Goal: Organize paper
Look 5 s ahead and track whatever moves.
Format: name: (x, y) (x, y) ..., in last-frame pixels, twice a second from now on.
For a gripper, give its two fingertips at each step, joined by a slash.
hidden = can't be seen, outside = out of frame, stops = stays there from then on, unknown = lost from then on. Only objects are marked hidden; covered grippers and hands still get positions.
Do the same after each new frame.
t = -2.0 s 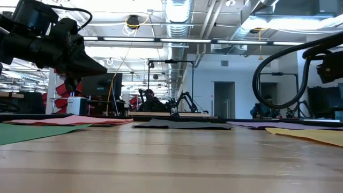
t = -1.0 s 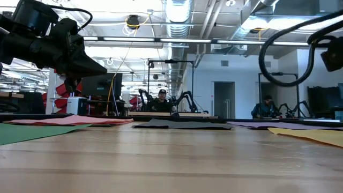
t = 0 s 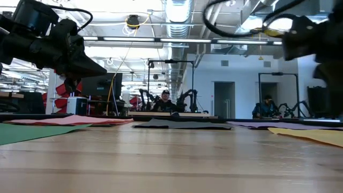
left gripper: (107, 72)/(105, 71) (106, 72)/(104, 71) (106, 74)/(104, 73) (106, 76)/(104, 75) (106, 79)/(104, 78) (109, 88)/(107, 87) (98, 95)/(96, 94) (93, 98)/(91, 97) (91, 99)/(90, 98) stops
right gripper: (330, 117)/(333, 114) (240, 101)/(242, 99) (182, 110)/(185, 108) (126, 110)/(128, 108) (111, 113)/(112, 110) (108, 115)/(109, 112) (104, 115)/(105, 111) (103, 115)/(101, 111) (102, 125)/(105, 121) (101, 120)/(100, 114) (105, 123)/(107, 120)

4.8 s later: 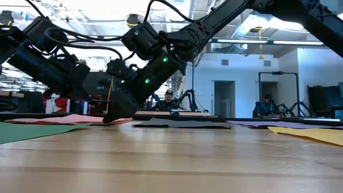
right gripper: (104, 122)/(106, 120) (106, 124)/(108, 122) (99, 116)/(101, 113) (100, 115)/(102, 113) (105, 120)/(108, 118) (107, 121)/(110, 119) (110, 122)/(112, 120) (112, 122)/(115, 120) (111, 121)/(113, 119) (108, 120)/(111, 118) (108, 112)/(111, 111)

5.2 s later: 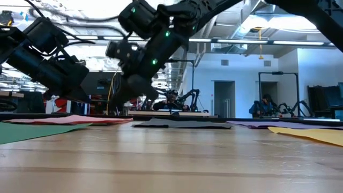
right gripper: (108, 108)/(111, 106) (109, 107)/(111, 105) (103, 124)/(107, 121) (105, 124)/(107, 121) (108, 123)/(110, 121) (108, 124)/(110, 121) (110, 125)/(112, 122) (112, 122)/(114, 119) (112, 121)/(114, 119) (109, 122)/(111, 120) (108, 106)/(110, 104)

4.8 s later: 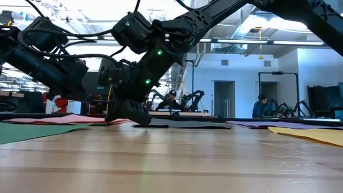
pink paper sheet: (70, 119) (70, 119) (70, 119) (70, 119) (70, 119) (70, 119) (82, 117) (78, 121) (76, 122) (75, 123) (79, 116)
left gripper: (93, 101)/(92, 100) (100, 94)/(98, 93) (101, 93)/(100, 92) (101, 93)/(100, 92) (101, 93)/(100, 92) (101, 93)/(100, 92) (101, 93)/(100, 92) (101, 93)/(100, 92) (100, 94)/(99, 93) stops
right gripper: (106, 121)/(108, 119) (111, 84)/(113, 83) (108, 105)/(110, 104) (108, 122)/(110, 119) (106, 124)/(109, 121) (107, 123)/(110, 122) (104, 107)/(106, 106) (113, 70)/(116, 70) (109, 115)/(111, 112) (101, 130)/(99, 124) (96, 109)/(97, 106)

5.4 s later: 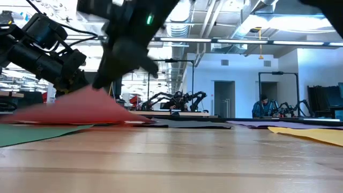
pink paper sheet: (83, 110) (119, 105) (140, 133) (171, 145) (191, 153) (195, 154) (196, 154) (196, 154) (188, 157) (180, 160) (175, 163)
left gripper: (99, 97)/(98, 96) (100, 98)/(98, 96) (100, 98)/(99, 97) (100, 98)/(98, 97) (98, 100)/(97, 99) (95, 102)/(93, 101) (94, 103)/(92, 102) (93, 103)/(92, 102) (93, 104)/(91, 103) (94, 102)/(92, 101) (99, 84)/(97, 82)
right gripper: (94, 88)/(96, 88) (135, 66)/(138, 66) (228, 79)/(231, 79) (300, 106)/(301, 107) (327, 110)/(327, 111) (285, 81)/(289, 81) (217, 100)/(220, 101) (189, 130)/(192, 130) (180, 138)/(183, 139) (174, 140)/(178, 141) (171, 141)/(175, 142)

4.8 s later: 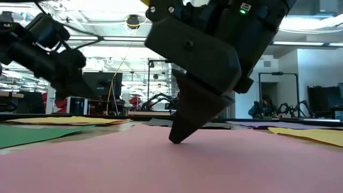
left gripper: (96, 97)/(95, 96) (103, 63)/(101, 62) (96, 56)/(95, 54) (69, 78)/(81, 70) (58, 84)/(72, 70) (43, 107)/(51, 100) (35, 118)/(43, 114) (8, 124)/(15, 118) (0, 127)/(0, 119) (0, 130)/(2, 124) (0, 133)/(3, 129)
right gripper: (173, 142)/(176, 143) (170, 140)/(174, 142) (191, 88)/(194, 90) (207, 88)/(210, 89) (198, 88)/(201, 90) (193, 91)/(195, 93) (188, 92)/(190, 93) (188, 91)/(191, 93) (192, 91)/(196, 93) (198, 95)/(201, 97) (202, 98)/(205, 100)

